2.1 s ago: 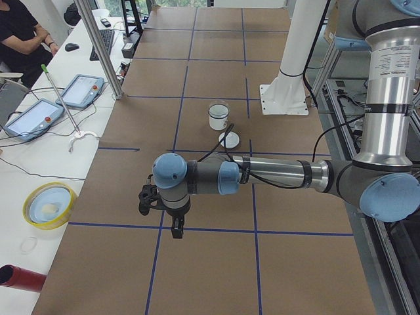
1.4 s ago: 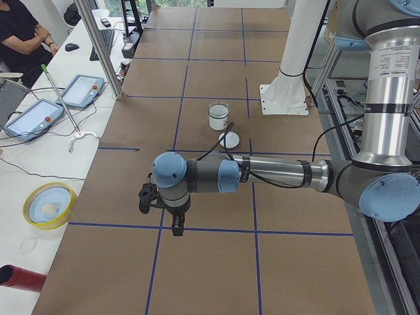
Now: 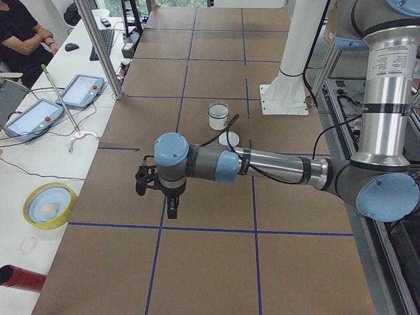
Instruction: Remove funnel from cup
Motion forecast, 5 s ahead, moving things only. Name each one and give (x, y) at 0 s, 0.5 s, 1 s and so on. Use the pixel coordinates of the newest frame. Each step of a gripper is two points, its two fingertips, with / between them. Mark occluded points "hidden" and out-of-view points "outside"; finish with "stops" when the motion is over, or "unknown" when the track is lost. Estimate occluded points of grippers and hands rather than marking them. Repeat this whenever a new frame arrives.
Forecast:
clear glass funnel: (219, 109) hidden hidden (219, 109) (219, 109) (219, 109) (218, 109) (218, 109) (218, 110) (213, 102) (208, 93)
black robot gripper: (172, 219)/(173, 211) (178, 176)/(181, 170) (186, 138)/(191, 134) (200, 112)/(205, 107) (209, 103)/(213, 98) (213, 106)/(217, 101) (214, 107)/(217, 102) (213, 106)/(215, 103) (212, 106)/(214, 104) (207, 97)/(208, 95) (201, 87)/(202, 85)

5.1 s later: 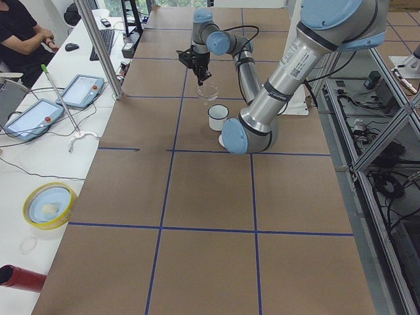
clear glass funnel: (207, 91) (182, 96) (159, 100) (159, 108) (158, 115) (158, 121) stops
black robot gripper: (200, 85)/(201, 83) (182, 89)/(183, 88) (163, 93)/(165, 92) (164, 104)/(166, 103) (164, 115)/(166, 113) (164, 124)/(166, 122) (165, 125)/(168, 122) (166, 126)/(170, 123) (180, 129)/(185, 125) (195, 131)/(201, 127) (210, 134)/(216, 130)

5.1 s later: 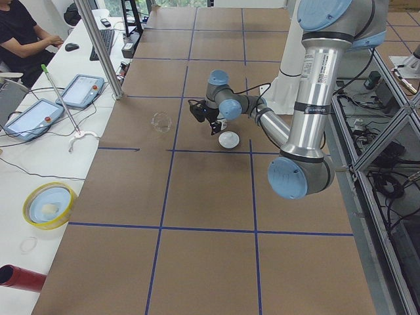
round white lid: (229, 140) (229, 140) (229, 140) (229, 140) (229, 140) (229, 140) (224, 131) (217, 116) (214, 110) stops
black robot gripper: (213, 135)/(219, 130) (223, 135)/(228, 131) (234, 136)/(238, 132) (235, 137)/(239, 133) (234, 137)/(238, 134) (233, 138)/(236, 135) (228, 128)/(231, 126) (221, 113)/(224, 111) (218, 107)/(220, 105) stops

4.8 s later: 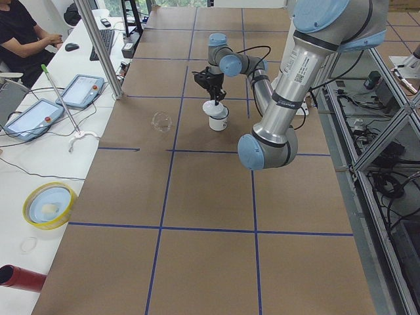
black robot gripper: (216, 105)/(219, 102) (218, 106)/(221, 103) (220, 106)/(223, 103) (221, 107)/(224, 104) (221, 107)/(224, 105) (222, 108)/(225, 105) (223, 109)/(226, 104) (213, 112)/(216, 107) (192, 133)/(195, 128) (169, 179)/(173, 173) (171, 212)/(174, 205)

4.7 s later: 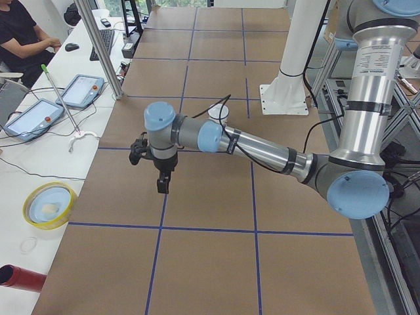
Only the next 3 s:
black robot gripper: (162, 193)/(165, 187) (175, 220)/(178, 214) (182, 234)/(184, 226) (183, 236)/(185, 228) (184, 238)/(186, 230) (185, 240)/(187, 233) (186, 243)/(188, 235)

